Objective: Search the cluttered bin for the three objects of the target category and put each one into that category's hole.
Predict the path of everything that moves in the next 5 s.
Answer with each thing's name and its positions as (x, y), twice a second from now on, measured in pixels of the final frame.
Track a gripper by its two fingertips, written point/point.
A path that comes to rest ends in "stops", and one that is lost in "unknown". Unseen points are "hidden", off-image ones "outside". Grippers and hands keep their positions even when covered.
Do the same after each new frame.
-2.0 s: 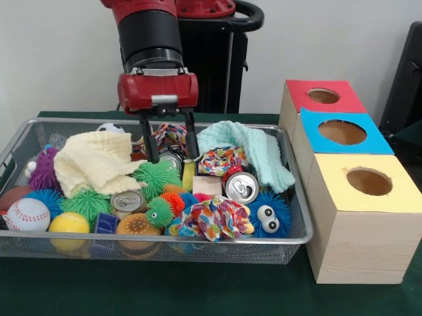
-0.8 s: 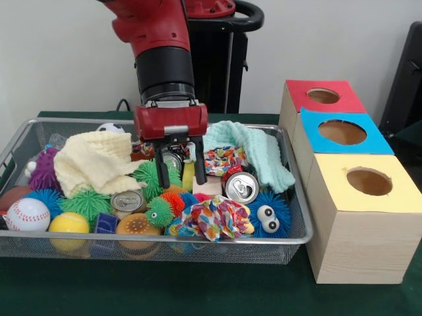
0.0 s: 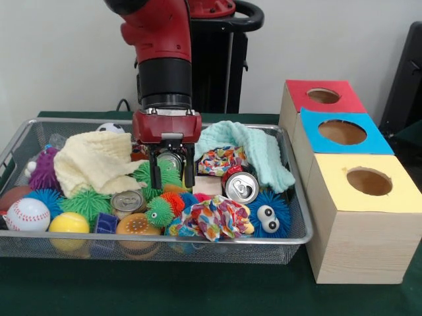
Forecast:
green spiky ball: (156, 179) (156, 179) (156, 179) (155, 178) (155, 177) (153, 178) (152, 181) (158, 177) (163, 174) (158, 166) (130, 151)
tan plush toy: (173, 196) (173, 196) (173, 196) (173, 196) (173, 196) (168, 199) (166, 202) (167, 200) stops
cream knitted cloth: (96, 163) (96, 163) (96, 163) (96, 163) (96, 163) (96, 163) (96, 163) (96, 163) (96, 163) (96, 163) (88, 163)
gripper: (182, 187)/(158, 188) (183, 193)/(160, 195) (181, 194)/(159, 196) (179, 194)/(159, 197) (181, 190)/(163, 194) (161, 195)/(161, 195) (157, 200)/(157, 200) (168, 193)/(168, 193) (174, 181)/(174, 181) (165, 171)/(165, 171) (129, 151)/(129, 151)

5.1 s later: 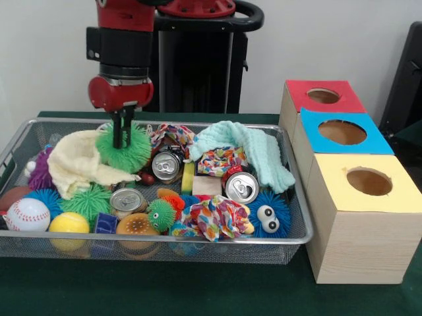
green spiky ball: (123, 148) (103, 137) (100, 137) (108, 144) stops
gripper: (118, 147)/(118, 147) (99, 135)/(99, 135) (105, 133)/(91, 136) (105, 130)/(87, 133) (109, 131)/(88, 132) (117, 139)/(92, 139) (140, 153)/(114, 154) (165, 162)/(139, 164) (173, 168)/(146, 171) (172, 175)/(144, 178) (172, 184)/(146, 186)

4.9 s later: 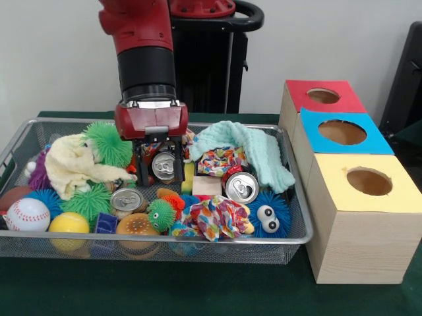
gripper: (172, 182)/(145, 185) (178, 189)/(153, 192) (199, 193)/(177, 197) (191, 194)/(169, 198) (167, 185)/(145, 188) (146, 184)/(123, 186) (138, 185)/(114, 186) (147, 186)/(123, 188) (153, 186)/(130, 189) (162, 189)/(138, 193) (169, 192)/(146, 196)

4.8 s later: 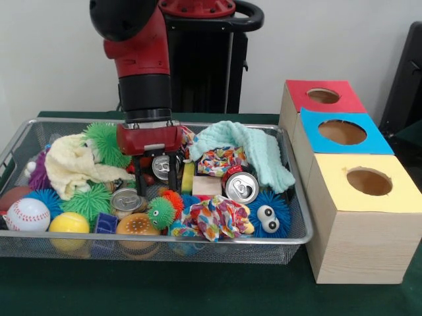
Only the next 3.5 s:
tan plush toy: (168, 199) (169, 199) (171, 198) (170, 203) (169, 206) (175, 205) (184, 194) (184, 175)
multicolored spiky caterpillar toy: (175, 209) (175, 209) (175, 209) (175, 211) (175, 213) (183, 210) (198, 210) (198, 211)
crumpled colorful patterned paper: (212, 219) (212, 219) (212, 219) (212, 219) (213, 219) (213, 218) (224, 219) (230, 220)
gripper: (167, 192)/(144, 195) (175, 190)/(154, 195) (184, 192)/(164, 198) (173, 202)/(169, 203) (168, 207)/(168, 207) (177, 203)/(177, 203) (191, 187)/(191, 187) (188, 165)/(188, 165)

